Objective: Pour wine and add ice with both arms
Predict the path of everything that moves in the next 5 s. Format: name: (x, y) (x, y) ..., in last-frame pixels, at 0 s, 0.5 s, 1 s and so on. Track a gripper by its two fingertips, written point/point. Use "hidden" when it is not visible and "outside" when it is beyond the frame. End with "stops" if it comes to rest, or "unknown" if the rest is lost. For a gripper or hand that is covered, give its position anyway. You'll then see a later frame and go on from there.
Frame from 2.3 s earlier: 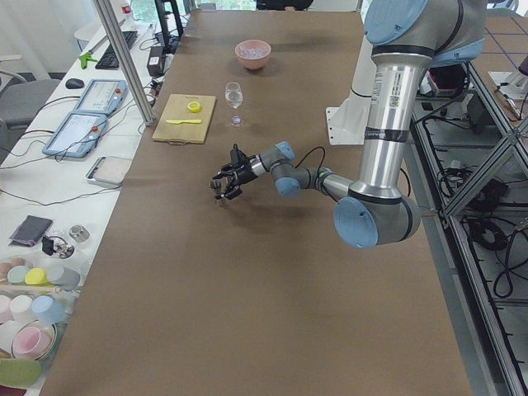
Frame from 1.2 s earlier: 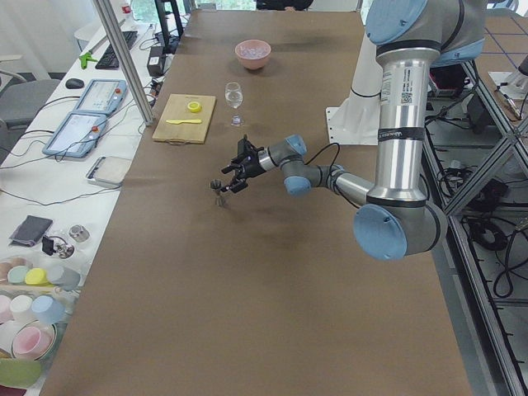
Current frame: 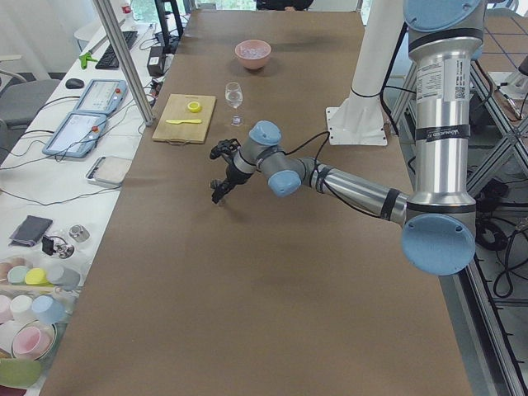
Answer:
robot's left gripper: (214, 202)/(230, 189) (211, 225)/(230, 209) (226, 263)/(241, 238) (238, 280)/(253, 253) (237, 278)/(253, 251) (237, 277)/(252, 250) stops
robot's right gripper: (263, 6)/outside (263, 6)/outside (263, 6)/outside (259, 7)/(259, 1) (253, 28)/(255, 22) (253, 51)/(256, 42) (254, 55)/(255, 44) (254, 53)/(254, 46) stops

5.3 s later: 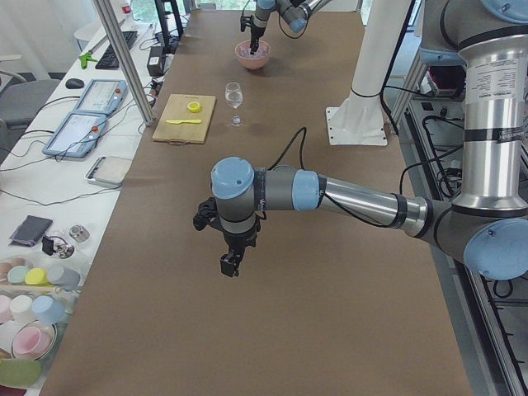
clear ice cube: (252, 54) (250, 49) (244, 43) (237, 43) (236, 57) (234, 69) (233, 78) (233, 85) (233, 98) stops
robot's left gripper: (235, 273)/(251, 247) (235, 273)/(251, 247) (235, 272)/(251, 246) (235, 272)/(251, 246) (234, 272)/(251, 245) (235, 268)/(247, 240) (237, 266)/(245, 237) (237, 266)/(245, 237) (237, 266)/(245, 237) (239, 268)/(246, 239) (241, 271)/(248, 241)
robot's right gripper: (251, 53)/(250, 47) (250, 50)/(249, 47) (243, 40)/(243, 37) (235, 39)/(236, 36) (236, 53)/(238, 50) (231, 69)/(234, 67) (230, 78)/(233, 75) (230, 83)/(233, 79) (228, 83)/(236, 74) (230, 65)/(237, 56) (237, 34)/(240, 25)

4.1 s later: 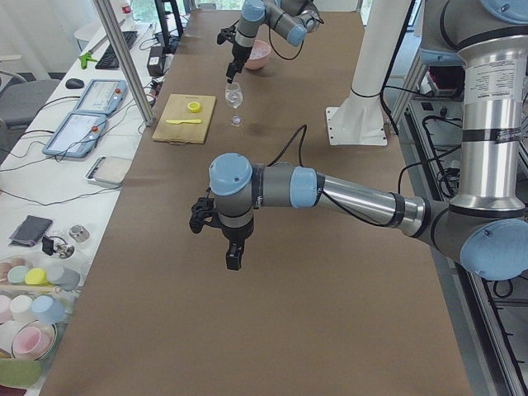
robot's left gripper: (237, 266)/(245, 237) (240, 268)/(247, 239) (243, 273)/(250, 244) (259, 288)/(264, 258) (262, 290)/(266, 260) (262, 291)/(266, 260) (262, 291)/(266, 260) (262, 290)/(266, 260) (262, 290)/(266, 260) (265, 299)/(268, 268) (268, 308)/(271, 277)
robot's right gripper: (228, 82)/(236, 72) (231, 59)/(237, 50) (238, 31)/(240, 22) (247, 14)/(246, 6) (260, 7)/outside (274, 11)/(275, 3) (271, 11)/(271, 4) (269, 10)/(268, 3) stops

